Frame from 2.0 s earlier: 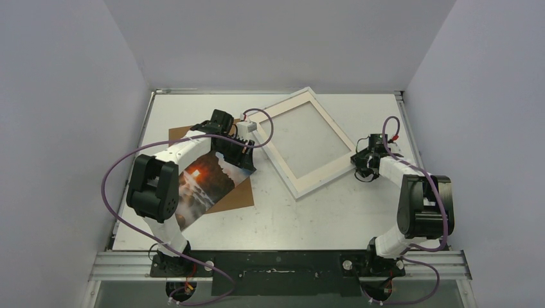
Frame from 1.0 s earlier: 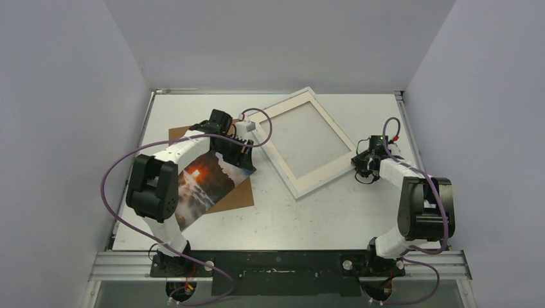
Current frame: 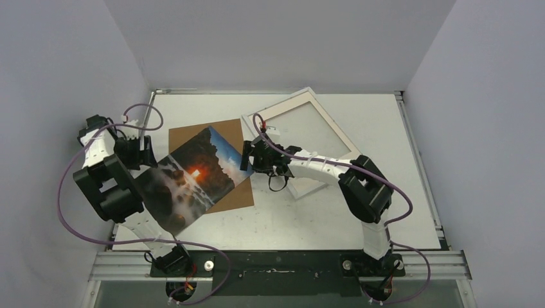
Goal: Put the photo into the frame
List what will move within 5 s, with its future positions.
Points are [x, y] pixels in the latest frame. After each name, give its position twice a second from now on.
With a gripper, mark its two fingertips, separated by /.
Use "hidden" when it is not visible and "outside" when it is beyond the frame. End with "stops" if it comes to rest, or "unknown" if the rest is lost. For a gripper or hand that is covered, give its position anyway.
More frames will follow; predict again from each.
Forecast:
robot's left gripper: [142, 168]/[158, 166] [145, 181]/[160, 180] [148, 181]/[161, 181] [149, 180]/[162, 181] [151, 180]/[164, 180] [160, 144]/[178, 146] [197, 143]/[216, 159] [148, 151]/[167, 156] [134, 167]/[151, 170] [141, 167]/[156, 170] [152, 165]/[166, 167]
robot's right gripper: [242, 165]/[266, 168] [239, 166]/[261, 170] [233, 161]/[252, 170] [233, 158]/[246, 170] [225, 155]/[234, 162] [234, 149]/[236, 151] [239, 104]/[243, 108] [244, 147]/[262, 157] [240, 156]/[261, 165] stops

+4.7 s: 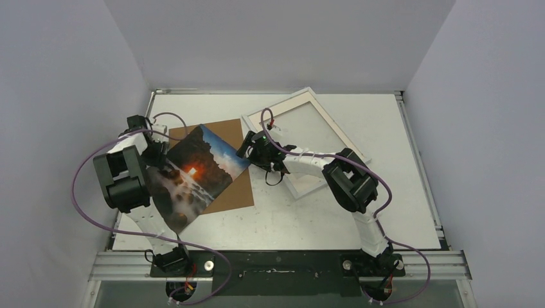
robot's left gripper: [148, 167]/[162, 169] [141, 156]/[156, 159] [129, 159]/[144, 163] [137, 163]/[152, 167] [143, 164]/[158, 167] [144, 164]/[158, 168] [144, 164]/[158, 168] [144, 164]/[158, 168] [146, 164]/[159, 167] [148, 163]/[161, 167] [151, 163]/[164, 167]
robot's right gripper: [237, 154]/[257, 164] [236, 154]/[256, 164] [237, 154]/[256, 165] [237, 154]/[256, 165] [237, 154]/[254, 165] [226, 152]/[240, 163] [238, 161]/[259, 169] [238, 159]/[259, 166] [228, 154]/[246, 164] [226, 153]/[242, 165] [231, 160]/[245, 173]

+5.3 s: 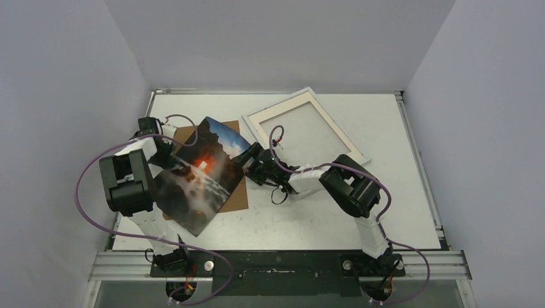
sunset photo print: [199, 174] [204, 175] [203, 175] [203, 175] [200, 174] [196, 171] [191, 161] [194, 155] [196, 160] [196, 169] [202, 172]
robot's left gripper: [152, 163]/[165, 167] [156, 163]/[168, 167] [162, 162]/[173, 167] [173, 161]/[183, 166] stops
robot's right gripper: [232, 161]/[246, 174] [237, 162]/[249, 176] [238, 161]/[249, 174] [233, 163]/[244, 175] [228, 160]/[240, 171] [219, 156]/[229, 165] [208, 152]/[217, 158] [201, 164]/[210, 168] [212, 154]/[219, 159] [215, 151]/[222, 158] [221, 158]/[237, 166]

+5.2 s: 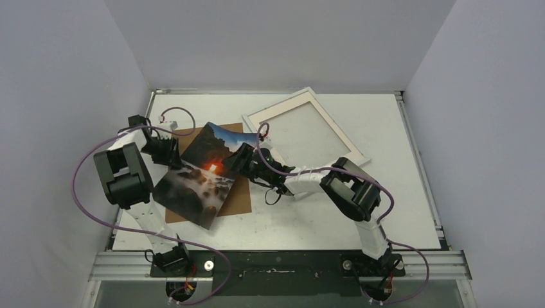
sunset photo print: [204, 173] [211, 157] [217, 142] [223, 132] [227, 134] [230, 135] [226, 134] [214, 118] [207, 111] [201, 105] [196, 100]
robot's left gripper: [174, 165]/[182, 165] [170, 166]/[183, 166] [149, 113]/[173, 118] [189, 126]/[213, 140] [216, 143]/[234, 159] [216, 145]/[225, 155] [208, 141]/[209, 142] [191, 116]/[192, 117] [180, 105]/[182, 106] [178, 108]/[179, 109] [177, 110]/[178, 111]
robot's right gripper: [224, 161]/[234, 166] [228, 160]/[229, 160] [224, 129]/[226, 130] [230, 123]/[231, 124] [231, 119]/[233, 120] [234, 124]/[235, 125] [232, 120]/[246, 135] [279, 105]/[301, 115] [289, 151]/[314, 149] [284, 177]/[302, 172] [286, 183]/[295, 180]

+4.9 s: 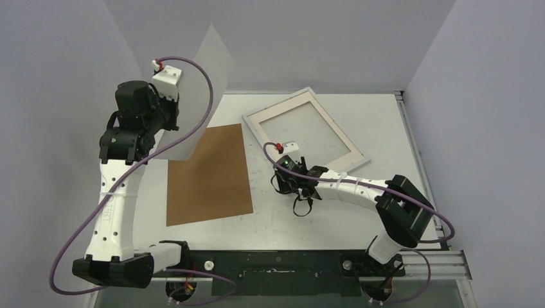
sunset photo print: [196, 99] [195, 101] [194, 102] [194, 102] [200, 104] [207, 106] [212, 110] [211, 97] [219, 93] [220, 106] [219, 114]
white picture frame: [304, 140] [303, 142] [302, 145] [296, 146] [293, 147] [290, 148] stops
robot's left gripper: [177, 110]/[178, 110] [177, 113]/[178, 113] [176, 114]/[177, 114] [171, 115]/[172, 115] [175, 115]/[176, 115] [179, 93]/[180, 93] [190, 96]/[191, 97] [191, 99]/[192, 99] [189, 104]/[190, 104] [189, 107]/[190, 108] [188, 102]/[189, 102]
robot's right gripper: [285, 183]/[297, 179] [286, 187]/[294, 185] [284, 191]/[290, 190] [262, 191]/[267, 190] [242, 169]/[267, 168] [267, 130]/[282, 130] [258, 102]/[256, 106] [252, 107]/[245, 114] [260, 106]/[251, 113] [258, 108]/[249, 115] [255, 116]/[247, 119]

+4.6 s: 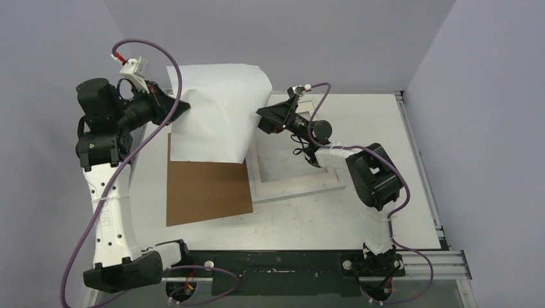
sunset photo print: [219, 111] [220, 115] [224, 129] [227, 135] [229, 138] [245, 142] [261, 146] [272, 150] [272, 158] [276, 154] [278, 153]
robot's left gripper: [188, 103]/[189, 103] [188, 103]/[189, 103] [186, 115]/[187, 115] [185, 118]/[186, 118] [187, 125]/[188, 125] [184, 131]/[201, 131] [172, 145]/[194, 144] [172, 150]/[194, 150] stops
robot's right gripper: [257, 111]/[248, 117] [256, 111]/[247, 116] [256, 112]/[254, 114] [254, 116]/[252, 119] [253, 117]/[253, 118] [253, 114]/[254, 114] [270, 119]/[271, 119] [288, 141]/[290, 141] [295, 154]/[297, 155] [299, 156]/[303, 157] [307, 153]/[309, 153]

